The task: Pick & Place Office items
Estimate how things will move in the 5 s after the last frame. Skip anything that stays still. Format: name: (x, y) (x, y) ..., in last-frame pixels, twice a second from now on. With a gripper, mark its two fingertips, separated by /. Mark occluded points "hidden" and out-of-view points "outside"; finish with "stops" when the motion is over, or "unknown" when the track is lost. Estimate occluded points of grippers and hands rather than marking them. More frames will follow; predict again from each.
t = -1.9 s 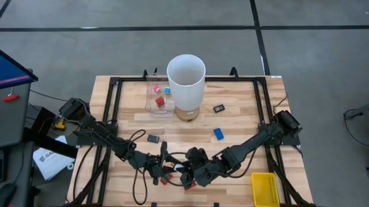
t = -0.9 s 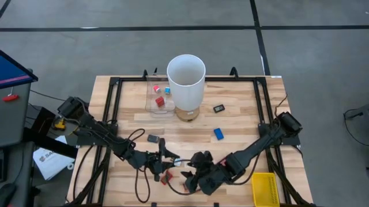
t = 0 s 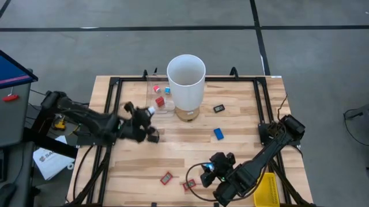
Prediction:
small white stamp: (151, 110) (157, 91) (161, 91) (161, 91) (163, 92) (166, 93) stops
blue and white stamp: (209, 167) (209, 167) (209, 167) (209, 167) (209, 167) (208, 167) (208, 167) hidden hidden (187, 179) (178, 177)
robot's left gripper: (150, 106)/(153, 111) (156, 88)/(159, 92) (159, 91)/(162, 94) (160, 90)/(162, 93) (160, 89)/(163, 93) (160, 88)/(164, 93) (158, 94)/(160, 100) (158, 108)/(158, 116) (157, 134)/(155, 142) (167, 156)/(166, 164) (172, 170)/(170, 178)
robot's right gripper: (202, 165)/(209, 159) (204, 165)/(212, 159) (205, 167)/(213, 160) (206, 163)/(214, 158) (208, 164)/(215, 159) (208, 165)/(216, 160) (206, 166)/(214, 162) (207, 167)/(212, 164) (201, 169)/(205, 166) (186, 183)/(190, 179) (177, 184)/(179, 178)

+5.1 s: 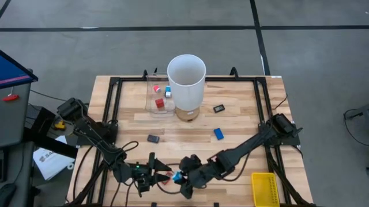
blue and white stamp: (176, 176) (171, 174) (168, 172) (168, 172) (168, 170) (169, 166) (167, 166) (161, 155) (150, 130) (151, 106) (156, 88)
robot's left gripper: (172, 171)/(170, 178) (172, 170)/(170, 178) (173, 170)/(171, 177) (173, 171)/(171, 176) (173, 171)/(171, 175) (173, 165)/(172, 170) (169, 166)/(169, 171) (165, 156)/(165, 161) (150, 125)/(151, 130) (153, 99)/(155, 104) (159, 84)/(161, 88)
robot's right gripper: (175, 181)/(177, 176) (170, 179)/(172, 174) (167, 176)/(169, 170) (167, 177)/(169, 172) (166, 178)/(168, 171) (165, 180)/(168, 167) (169, 177)/(173, 164) (181, 178)/(187, 166) (202, 174)/(212, 164) (211, 168)/(221, 159) (213, 168)/(223, 159)

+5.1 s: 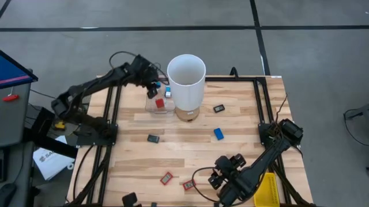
blue and white stamp: (157, 85) hidden hidden hidden hidden (156, 98) stops
robot's left gripper: (158, 82)/(160, 86) (161, 86)/(162, 90) (160, 88)/(162, 91) (160, 87)/(162, 91) (161, 86)/(163, 91) (154, 88)/(156, 93) (144, 104)/(145, 110) (147, 129)/(147, 136) (150, 134)/(149, 142) (156, 134)/(154, 144) (155, 134)/(154, 144)
robot's right gripper: (213, 168)/(224, 160) (214, 169)/(224, 161) (213, 170)/(223, 161) (213, 170)/(223, 161) (213, 170)/(223, 161) (216, 169)/(226, 161) (218, 169)/(228, 160) (220, 166)/(230, 156) stops

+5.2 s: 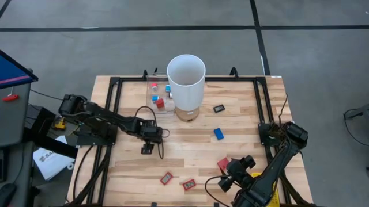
black rectangular eraser: hidden hidden (164, 152) (169, 163) (171, 164) (168, 163) (165, 168) (163, 171) stops
robot's left gripper: (155, 135)/(154, 145) (156, 138)/(155, 143) (162, 150)/(161, 155) (168, 162)/(164, 167) (171, 162)/(168, 168) (170, 161)/(166, 167) (164, 169)/(159, 174) stops
robot's right gripper: (221, 168)/(231, 159) (220, 168)/(231, 159) (210, 173)/(218, 161) (190, 172)/(196, 158) (177, 169)/(183, 155) (172, 173)/(177, 159) (175, 175)/(176, 159) (173, 179)/(171, 162) (167, 180)/(165, 164) (166, 178)/(164, 164) (165, 177)/(163, 164)

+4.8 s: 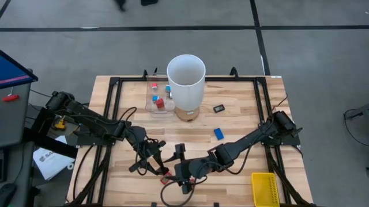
black rectangular eraser: (164, 171) (164, 171) (164, 171) (164, 171) (163, 171) (163, 172) (163, 172) (178, 173) (193, 174) (209, 175) (231, 174)
robot's left gripper: (163, 170)/(158, 175) (164, 170)/(158, 176) (164, 170)/(158, 176) (164, 170)/(158, 176) (163, 171)/(157, 176) (163, 171)/(157, 177) (163, 171)/(157, 177) (160, 172)/(153, 178) (158, 150)/(154, 160) stops
robot's right gripper: (165, 177)/(163, 163) (165, 176)/(164, 167) (165, 175)/(163, 166) (164, 174)/(162, 166) (162, 174)/(160, 167) (161, 177)/(160, 170) (161, 176)/(160, 171) (164, 176)/(164, 172) (179, 177)/(178, 173) (208, 177)/(209, 173) (240, 178)/(243, 176)

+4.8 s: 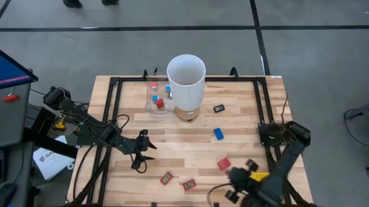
black rectangular eraser: (231, 174) hidden hidden hidden hidden hidden hidden hidden (260, 189) stops
robot's right gripper: (230, 175)/(232, 172) (252, 185)/(255, 183) (260, 187)/(263, 186) (261, 184)/(264, 182) (262, 180)/(265, 179) (263, 178)/(266, 177) (262, 176)/(266, 174) (232, 164)/(236, 161) (215, 158)/(221, 148) (219, 155)/(222, 144) (227, 165)/(224, 155)

